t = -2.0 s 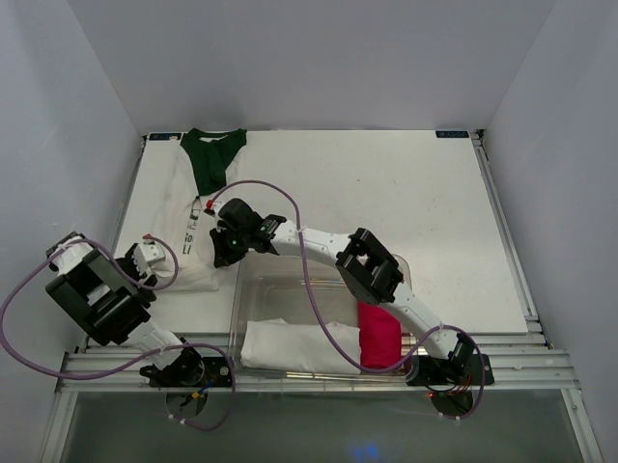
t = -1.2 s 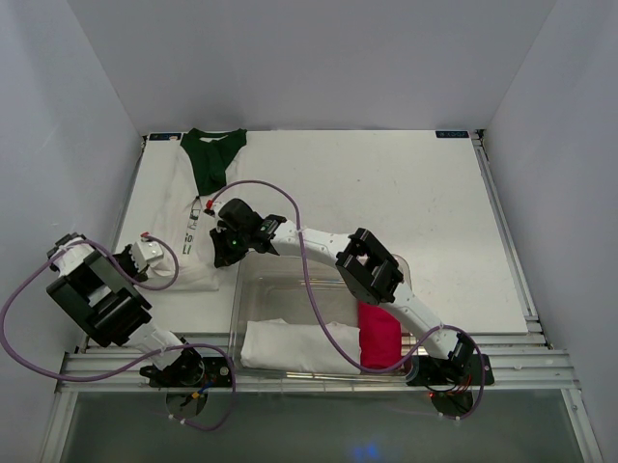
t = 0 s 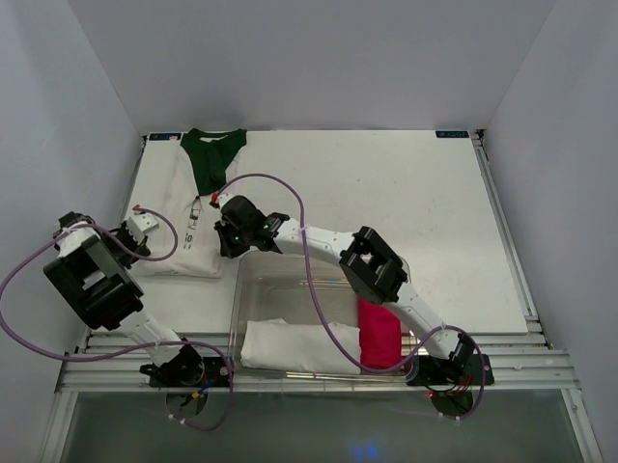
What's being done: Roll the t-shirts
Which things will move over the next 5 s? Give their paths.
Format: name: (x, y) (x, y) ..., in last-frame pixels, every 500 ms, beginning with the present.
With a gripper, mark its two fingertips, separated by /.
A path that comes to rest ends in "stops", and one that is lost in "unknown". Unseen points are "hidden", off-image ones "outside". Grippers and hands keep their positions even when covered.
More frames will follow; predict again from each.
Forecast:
robot's left gripper: (150, 252)/(150, 252) (153, 247)/(153, 247) (157, 249)/(157, 249) (155, 249)/(155, 249) (157, 248)/(157, 248) (156, 247)/(156, 247) (152, 243)/(158, 249) (135, 216)/(149, 233) (152, 247)/(159, 276) (147, 252)/(151, 268) (153, 265)/(153, 265)
robot's right gripper: (223, 253)/(223, 253) (224, 246)/(225, 245) (206, 239)/(207, 238) (199, 275)/(199, 275) (190, 262)/(190, 262) (189, 256)/(189, 256) (197, 255)/(197, 255) (199, 257)/(199, 257) (201, 259)/(201, 259) (202, 260)/(202, 260) (198, 257)/(203, 252)

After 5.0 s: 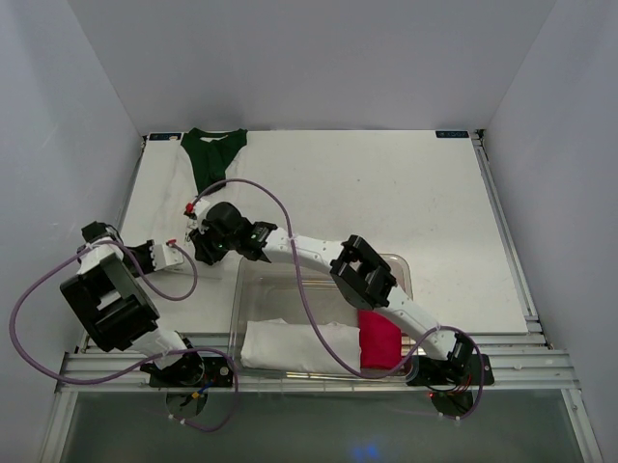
robot's left gripper: (153, 264)/(153, 264) (157, 268)/(157, 268) (157, 270)/(157, 270) (156, 270)/(156, 270) (156, 273)/(156, 273) (150, 281)/(150, 281) (157, 266)/(158, 269) (153, 250)/(157, 265) (144, 221)/(153, 245) (159, 244)/(162, 271) (157, 245)/(160, 269)
robot's right gripper: (197, 257)/(203, 251) (203, 270)/(208, 249) (206, 270)/(211, 247) (212, 290)/(212, 267) (215, 278)/(215, 275) (214, 284)/(214, 284) (215, 267)/(215, 267) (218, 266)/(218, 266) (218, 260)/(218, 259) (218, 259)/(219, 259) (219, 256)/(227, 241)

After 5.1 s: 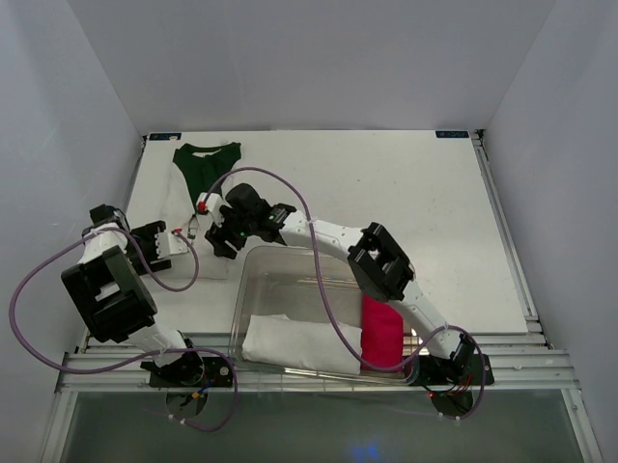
robot's left gripper: (155, 241)/(158, 266) (143, 238)/(149, 265) (150, 248)/(156, 274) (152, 247)/(157, 273) (153, 258)/(154, 265) (152, 259)/(152, 259) (154, 278)/(154, 278) (158, 266)/(158, 266) (153, 255)/(159, 266) (134, 229)/(144, 240) (137, 234)/(155, 243)
robot's right gripper: (215, 255)/(222, 237) (200, 273)/(203, 251) (203, 277)/(205, 254) (211, 280)/(212, 258) (213, 276)/(214, 266) (218, 271)/(218, 270) (222, 285)/(222, 284) (222, 259)/(222, 258) (221, 259)/(226, 253) (224, 246)/(231, 239) (221, 241)/(231, 233)

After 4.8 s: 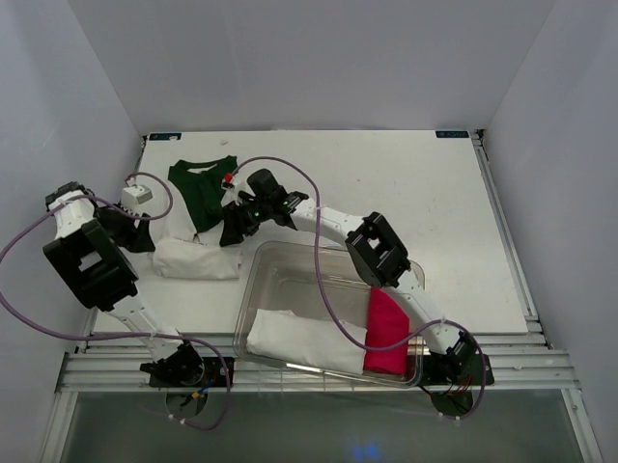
robot's left gripper: (142, 239)/(155, 248) (147, 244)/(166, 249) (155, 248)/(159, 248) (164, 254)/(164, 254) (153, 257)/(153, 257) (137, 246)/(151, 246) (143, 233)/(156, 243) (160, 254)/(168, 273) (162, 253)/(170, 272) (167, 262)/(169, 266) (165, 262)/(166, 264)
robot's right gripper: (221, 244)/(230, 236) (224, 243)/(235, 234) (229, 252)/(241, 243) (232, 257)/(235, 255) (228, 253)/(230, 252) (226, 248)/(237, 239) (208, 257)/(214, 242) (217, 273)/(223, 257) (220, 275)/(227, 254) (226, 267)/(229, 257) (229, 266)/(229, 264)

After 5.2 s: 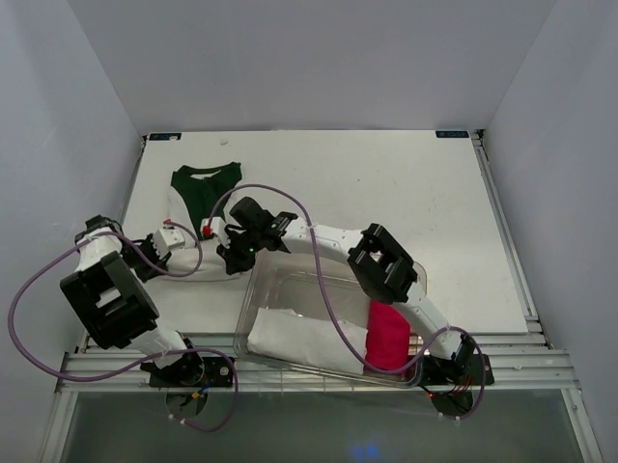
robot's left gripper: (165, 269)/(166, 271) (160, 266)/(161, 268) (163, 253)/(164, 254) (152, 234)/(160, 238) (144, 231)/(158, 236) (142, 229)/(153, 237) (156, 238)/(169, 263) (160, 238)/(172, 264) (167, 253)/(171, 262) (164, 259)/(164, 262) (168, 259)/(168, 261)
robot's right gripper: (229, 272)/(229, 270) (226, 265)/(226, 264) (226, 249)/(227, 248) (233, 237)/(240, 234) (232, 229)/(240, 225) (221, 244)/(223, 242) (214, 270)/(219, 250) (223, 269)/(228, 247) (226, 259)/(226, 256) (224, 266)/(225, 264) (224, 264)/(224, 263)

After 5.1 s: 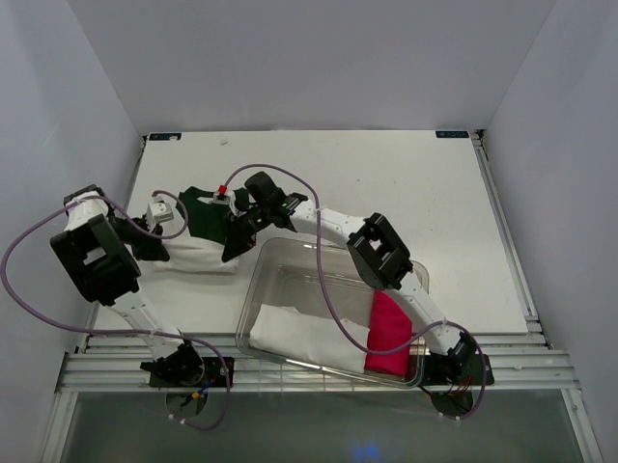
white and green t-shirt: (201, 232) (202, 230) (203, 231) (205, 231) (206, 231) (206, 231) (208, 233) (210, 234) (210, 232) (211, 230) (212, 226)
robot's left gripper: (168, 255)/(169, 257) (162, 239)/(170, 246) (153, 230)/(167, 239) (143, 234)/(159, 258) (156, 230)/(167, 257) (164, 243)/(175, 268) (164, 244)/(176, 269) (165, 248)/(176, 273) (160, 238)/(171, 263) (155, 217)/(166, 244) (179, 213)/(186, 242)
robot's right gripper: (223, 259)/(224, 258) (227, 244)/(233, 244) (231, 237)/(241, 232) (212, 277)/(218, 253) (226, 275)/(230, 253) (229, 277)/(233, 255) (240, 284)/(243, 261) (237, 278)/(239, 262) (240, 269)/(240, 266) (234, 254)/(235, 252) (232, 249)/(233, 249)

